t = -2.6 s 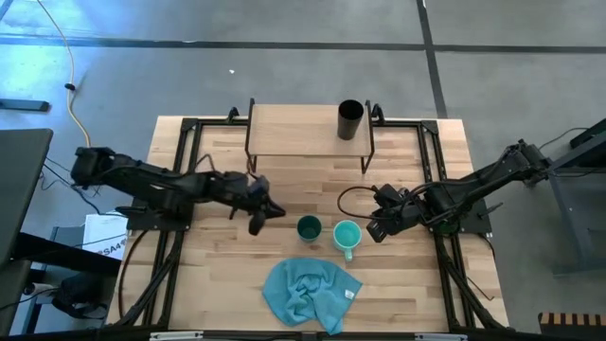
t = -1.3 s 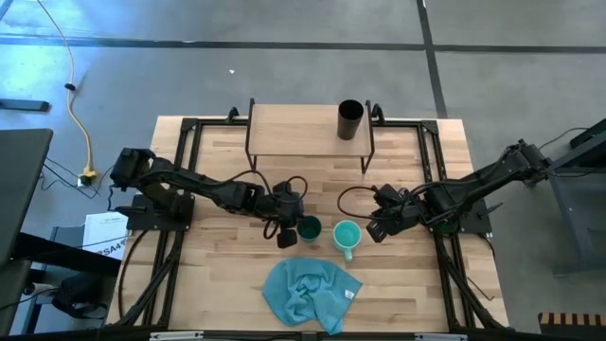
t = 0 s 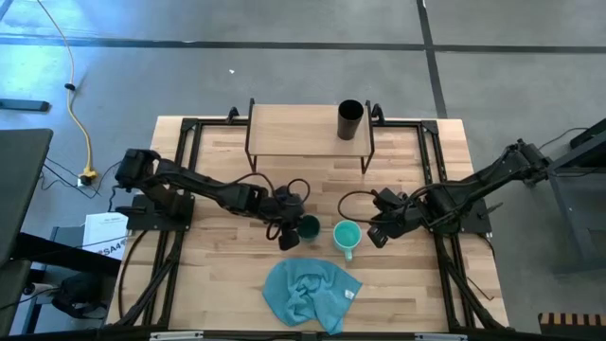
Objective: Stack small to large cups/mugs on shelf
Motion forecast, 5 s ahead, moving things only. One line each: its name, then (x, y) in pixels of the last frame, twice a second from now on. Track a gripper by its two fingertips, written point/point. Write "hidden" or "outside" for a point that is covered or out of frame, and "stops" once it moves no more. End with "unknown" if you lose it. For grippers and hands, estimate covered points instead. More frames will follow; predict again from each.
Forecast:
dark green cup: (308, 228) (306, 226) (308, 226) (308, 226) (308, 226) (308, 226) (308, 226) (308, 226) (307, 226) (306, 225) (306, 208)
robot's left gripper: (303, 222)/(304, 224) (305, 223)/(305, 225) (312, 218)/(312, 220) (310, 211)/(310, 214) (309, 208)/(310, 218) (310, 212)/(311, 222) (310, 211)/(310, 221) (308, 212)/(308, 219) (308, 212)/(308, 213) (308, 213)/(308, 213) (311, 200)/(311, 200)

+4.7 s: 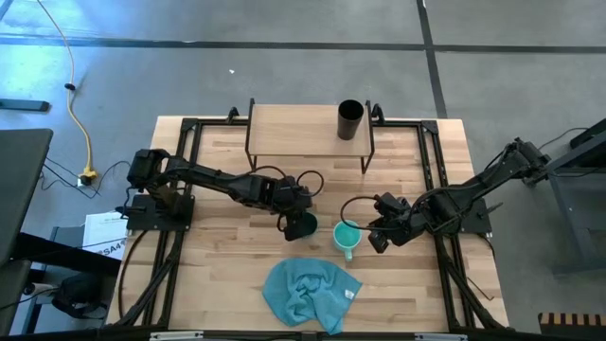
dark green cup: (306, 224) (306, 196) (306, 168) (307, 140) (307, 123) stops
robot's left gripper: (306, 212)/(306, 212) (311, 187)/(311, 187) (306, 146)/(306, 146) (302, 125)/(302, 125) (301, 106)/(301, 106) stops

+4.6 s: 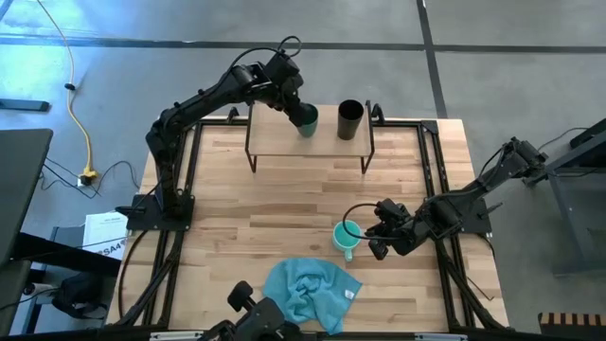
robot's left gripper: (300, 106)/(300, 106) (300, 109)/(300, 109) (300, 107)/(301, 108) (300, 107)/(301, 109) (299, 106)/(303, 110) (298, 105)/(304, 110) (294, 98)/(300, 105) (286, 121)/(289, 129) (280, 151)/(280, 162) (264, 181)/(261, 193) (256, 198)/(255, 209)
robot's right gripper: (365, 234)/(367, 232) (365, 234)/(366, 232) (365, 234)/(366, 232) (365, 234)/(366, 232) (365, 234)/(366, 232) (365, 234)/(367, 232) (373, 238)/(374, 236) (378, 243)/(380, 240) (379, 246)/(381, 244) (369, 245)/(371, 243) (363, 241)/(364, 239)

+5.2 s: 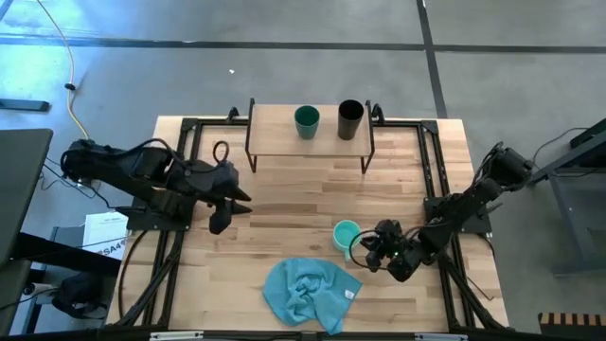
turquoise mug: (347, 238) (337, 234) (327, 228) (319, 225) (305, 215) (295, 205) stops
robot's left gripper: (251, 201)/(251, 210) (244, 207)/(245, 215) (244, 206)/(245, 214) (242, 199)/(245, 206) (239, 198)/(243, 205) (245, 210)/(248, 216) (257, 205)/(261, 211) (264, 200)/(269, 205) (276, 189)/(282, 194) (286, 186)/(291, 192) (285, 189)/(291, 195)
robot's right gripper: (359, 242)/(361, 240) (348, 240)/(350, 238) (338, 231)/(339, 229) (333, 226)/(334, 224) (309, 233)/(311, 231) (299, 216)/(300, 214) (301, 242)/(302, 240) (308, 238)/(307, 235) (322, 234)/(322, 231) (331, 239)/(331, 236) (334, 242)/(333, 239)

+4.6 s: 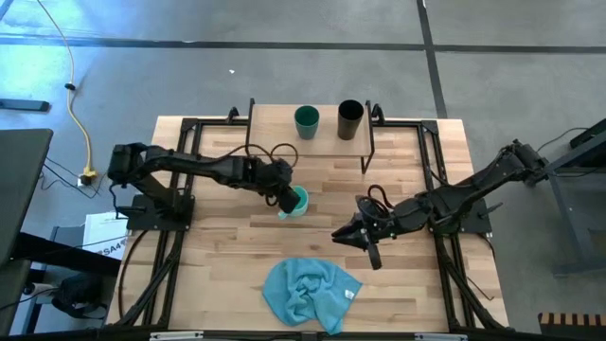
robot's left gripper: (288, 187)/(293, 193) (285, 189)/(290, 195) (284, 190)/(290, 196) (286, 194)/(287, 194) (284, 195)/(284, 195) (287, 196)/(289, 198) (287, 191)/(292, 199) (297, 186)/(295, 197) (298, 191)/(295, 202) (303, 193)/(301, 199) (300, 196)/(300, 196)

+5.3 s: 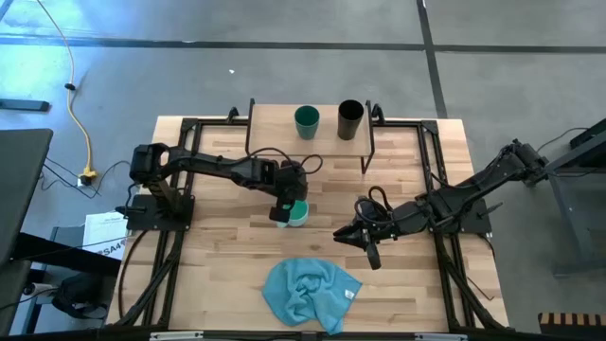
turquoise mug: (294, 212) (291, 211) (284, 204) (279, 192) (275, 178) (272, 155) (271, 138) (271, 128) stops
robot's left gripper: (298, 196)/(298, 198) (297, 195)/(297, 195) (286, 194)/(286, 194) (286, 176)/(286, 176) (276, 165)/(276, 165) (273, 137)/(273, 137) (270, 120)/(270, 120) (266, 113)/(266, 113) stops

